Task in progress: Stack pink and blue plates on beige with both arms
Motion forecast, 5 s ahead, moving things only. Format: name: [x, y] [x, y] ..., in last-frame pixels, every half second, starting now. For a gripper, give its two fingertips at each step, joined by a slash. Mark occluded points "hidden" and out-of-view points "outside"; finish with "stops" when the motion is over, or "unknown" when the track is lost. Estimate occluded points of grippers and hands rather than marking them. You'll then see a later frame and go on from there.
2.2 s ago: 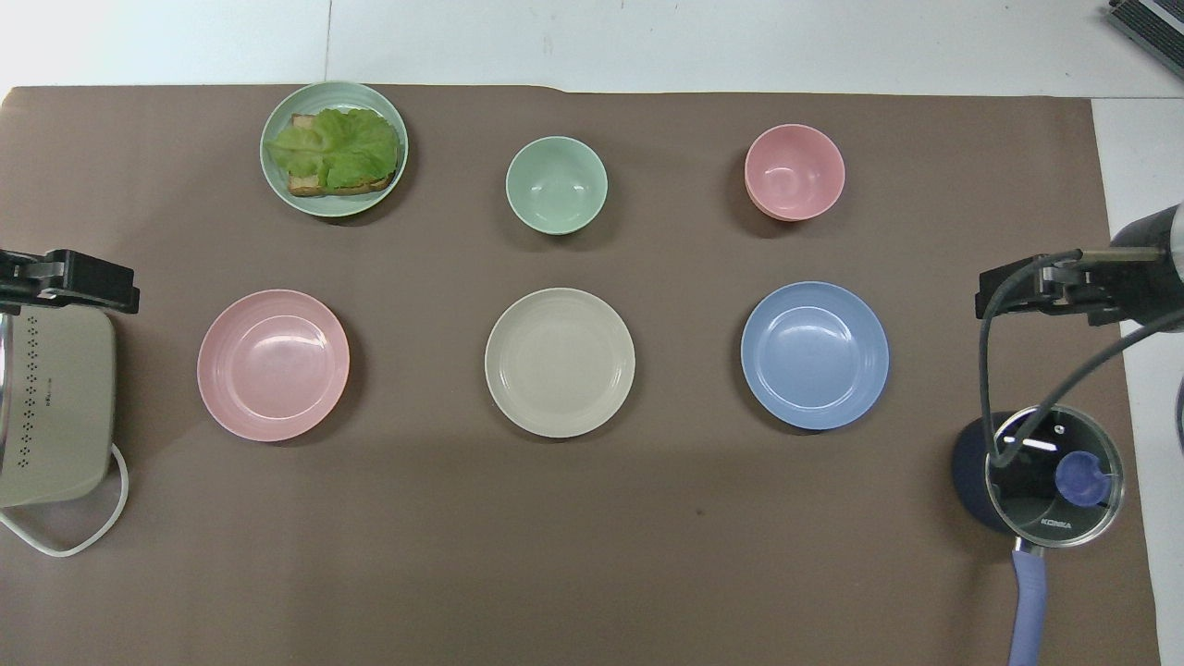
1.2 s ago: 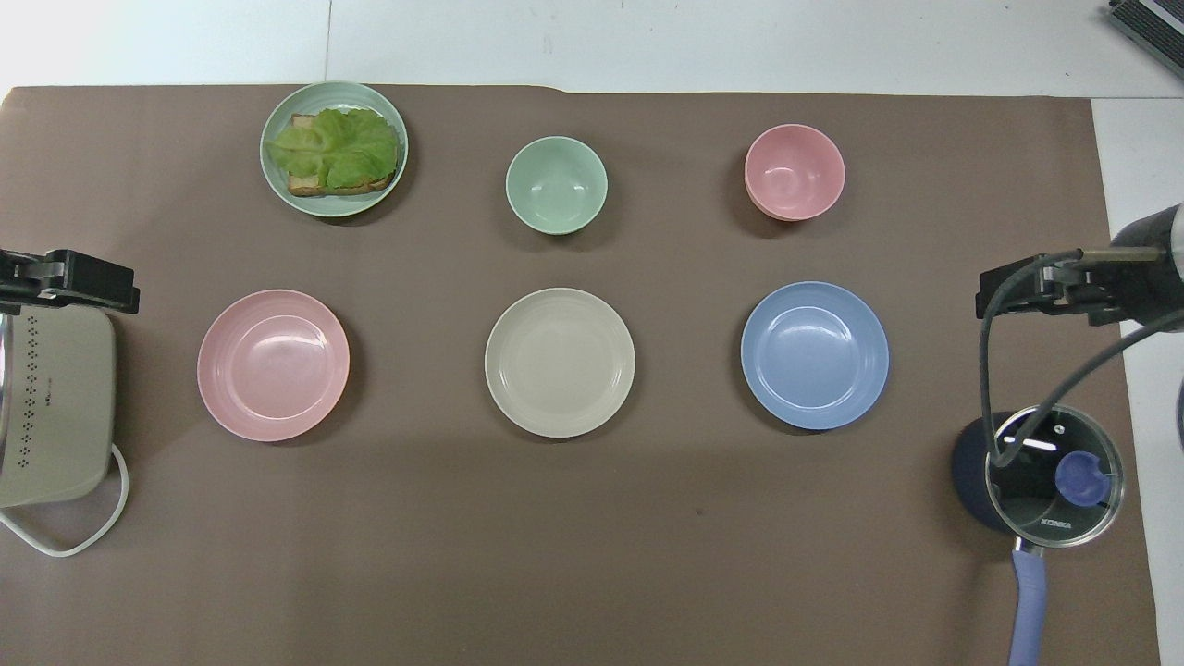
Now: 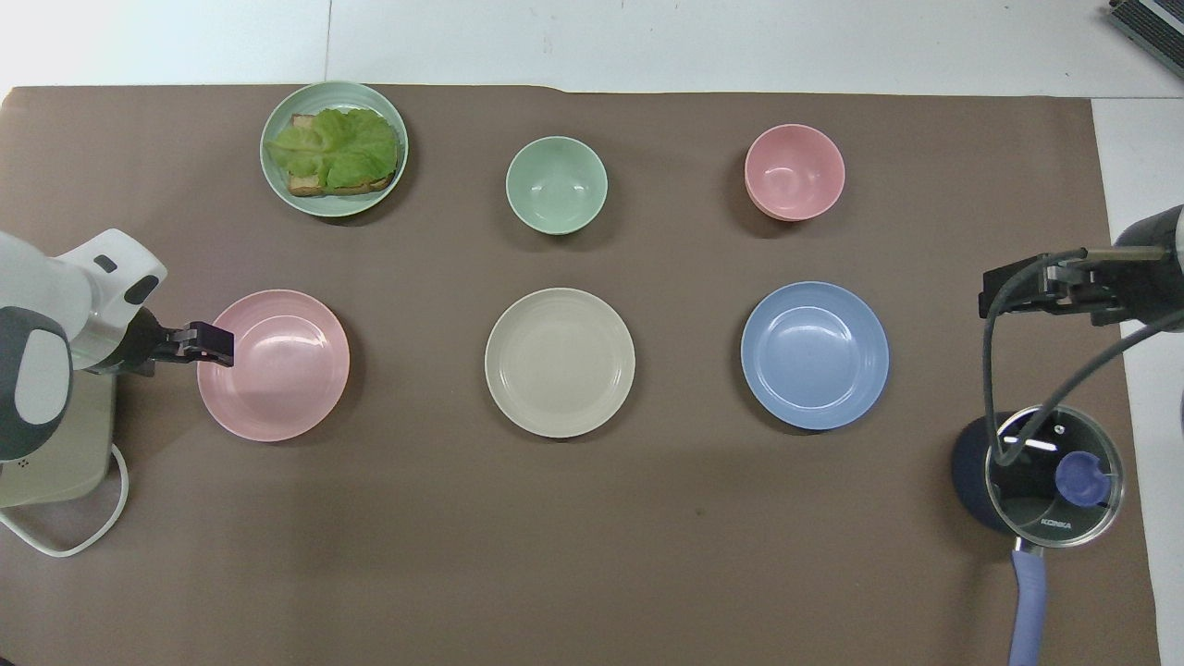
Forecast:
pink plate: [274, 364] [274, 364] [270, 372] [266, 379] [410, 358] [523, 351] [556, 356] stops
robot's left gripper: [230, 358]/[157, 368] [234, 382]/[170, 396] [200, 398]/[182, 404] [185, 401]/[182, 402] [319, 382]/[316, 383] [461, 377]/[459, 378] [495, 367]/[471, 378] [439, 338]/[374, 365] [244, 341]/[161, 351] [148, 319]/[46, 325] [130, 319]/[28, 327]

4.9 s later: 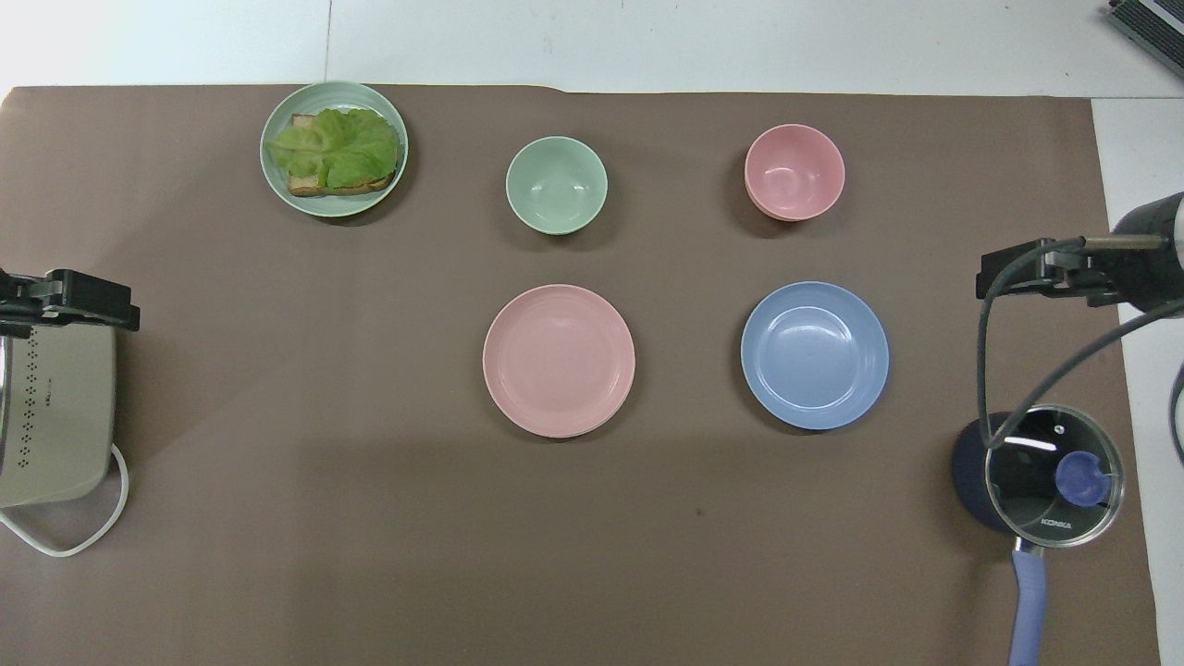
blue plate: [814, 355] [814, 355] [814, 355] [814, 355] [814, 355] [811, 357] [799, 351] [788, 332] [774, 329] [728, 328] [647, 346]
robot's right gripper: [1090, 295]/[986, 288] [1046, 292]/[951, 285] [976, 276]/[896, 273] [930, 297]/[861, 296] [905, 314]/[840, 316] [882, 320]/[846, 322] [869, 325]/[856, 326] [865, 324]/[862, 325] [850, 316]/[848, 317] [810, 318]/[807, 318] [730, 339]/[727, 339]

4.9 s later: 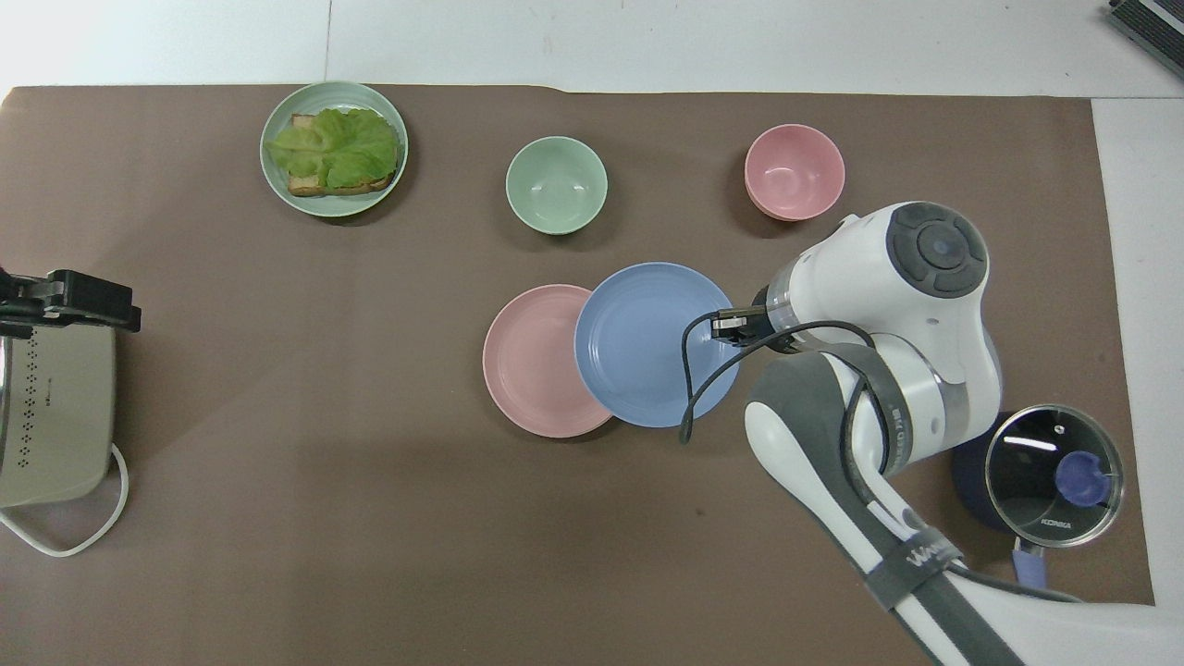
blue plate: [659, 344] [595, 356] [574, 361] [560, 365] stops
robot's right gripper: [740, 337]/[737, 337] [677, 351]/[674, 351] [649, 353]/[646, 353] [636, 358]/[633, 358] [635, 358]/[632, 358] [649, 342]/[612, 344] [753, 281]/[681, 276] [971, 301]/[880, 287] [1031, 297]/[926, 287] [1056, 309]/[946, 299] [1090, 309]/[980, 298]

